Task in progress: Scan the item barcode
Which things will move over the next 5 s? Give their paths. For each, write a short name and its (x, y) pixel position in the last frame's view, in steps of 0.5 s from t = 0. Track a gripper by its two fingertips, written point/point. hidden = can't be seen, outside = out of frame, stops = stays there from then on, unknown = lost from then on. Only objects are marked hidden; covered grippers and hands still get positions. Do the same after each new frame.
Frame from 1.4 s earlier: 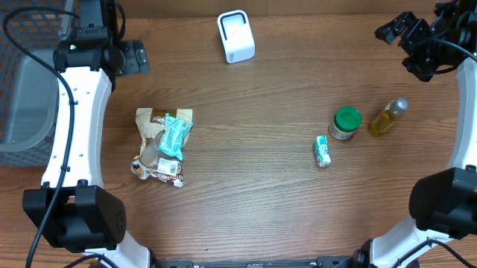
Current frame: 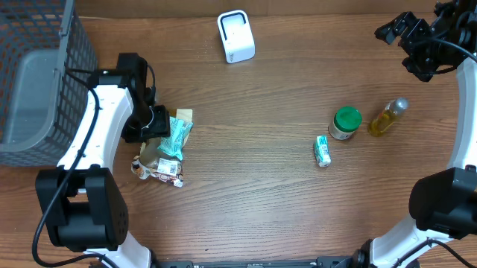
teal snack packet: (174, 136) (183, 131) (192, 125) (190, 123) (179, 127) (178, 130) (182, 129) (196, 129) (218, 133) (224, 135) (227, 137)
brown and cream pouch: (162, 146) (172, 141) (182, 137) (180, 135) (168, 138) stops
robot's left gripper: (147, 139)/(167, 135) (161, 144)/(169, 143) (182, 126)/(183, 125) (175, 130)/(176, 130) (166, 131)/(175, 129) (165, 135)/(177, 132) (169, 139)/(174, 138) (191, 128)/(192, 128) (213, 140)/(214, 140) (211, 146)/(226, 142) (219, 129)/(222, 129)

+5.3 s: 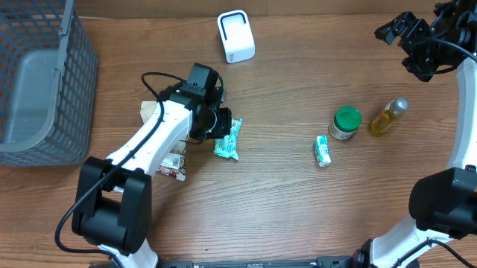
robot's left gripper: (225, 132)/(225, 132) (234, 139)/(234, 139) (234, 137)/(234, 137) (242, 144)/(242, 144) (237, 132)/(239, 131) (235, 121)/(235, 121) (238, 126)/(239, 126) (236, 111)/(238, 110) (235, 130)/(236, 129) (234, 146)/(235, 146) (240, 142)/(240, 142)

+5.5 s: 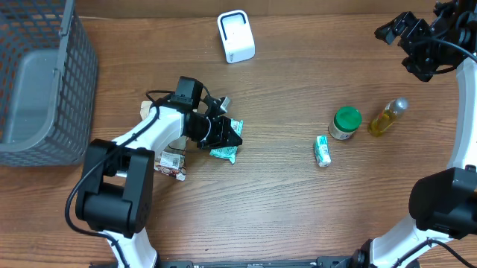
teal snack packet: (227, 141) (228, 138) (228, 137) (227, 136) (227, 136) (228, 136) (228, 134) (230, 120) (224, 95) (212, 67) hidden
robot's left gripper: (240, 143)/(240, 143) (240, 153)/(240, 153) (244, 147)/(245, 147) (229, 133)/(237, 130) (201, 135)/(216, 132) (207, 142)/(222, 140) (219, 142)/(220, 142) (217, 118)/(218, 118) (223, 118)/(224, 118) (203, 73)/(204, 73) (189, 10)/(190, 10)

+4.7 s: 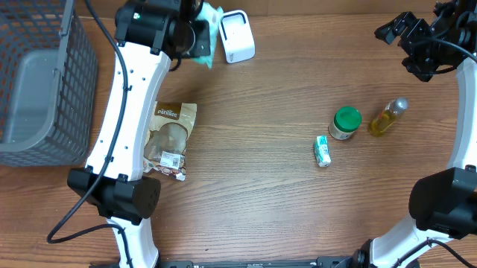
teal snack packet: (206, 34) hidden (223, 25) (225, 29) (241, 49) (261, 74) (291, 118) (303, 141) stops
robot's left gripper: (192, 44)/(193, 44) outside (211, 26)/(212, 26) (213, 35)/(214, 35) (219, 35)/(220, 36) (242, 72)/(243, 72) (281, 120)/(282, 120) (293, 141)/(297, 141) (290, 143)/(298, 144) (285, 138)/(288, 138) (238, 118)/(238, 118)

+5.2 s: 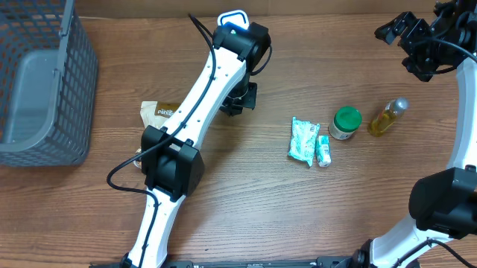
brown and cream pouch: (166, 140) (166, 140) (166, 140) (166, 140) (166, 140) (170, 139) (182, 136) stops
robot's left gripper: (231, 114)/(231, 114) (226, 120)/(226, 120) (197, 130)/(197, 130) (152, 139)/(152, 139) (143, 135)/(146, 134) (148, 152)/(148, 152) (177, 156)/(178, 156) (194, 157)/(194, 156) (184, 142)/(185, 142) (178, 137)/(195, 127) (177, 144)/(196, 128)

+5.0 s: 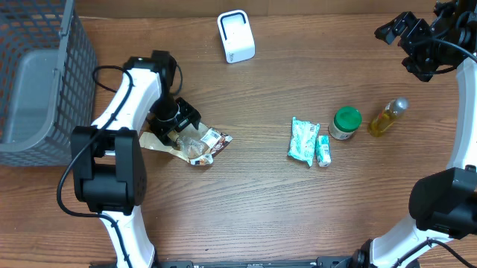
brown and cream pouch: (185, 138) (185, 138) (184, 139) (184, 140) (185, 141) (184, 141) (185, 130) (187, 112) (196, 106) (204, 104) (209, 103)
robot's left gripper: (177, 146)/(195, 129) (173, 151)/(189, 134) (180, 150)/(190, 136) (181, 148)/(189, 139) (167, 142)/(189, 124) (170, 151)/(188, 135) (178, 145)/(183, 141) (175, 116)/(181, 113) (186, 96)/(192, 96) (193, 92)/(199, 92) (201, 98)/(207, 98)

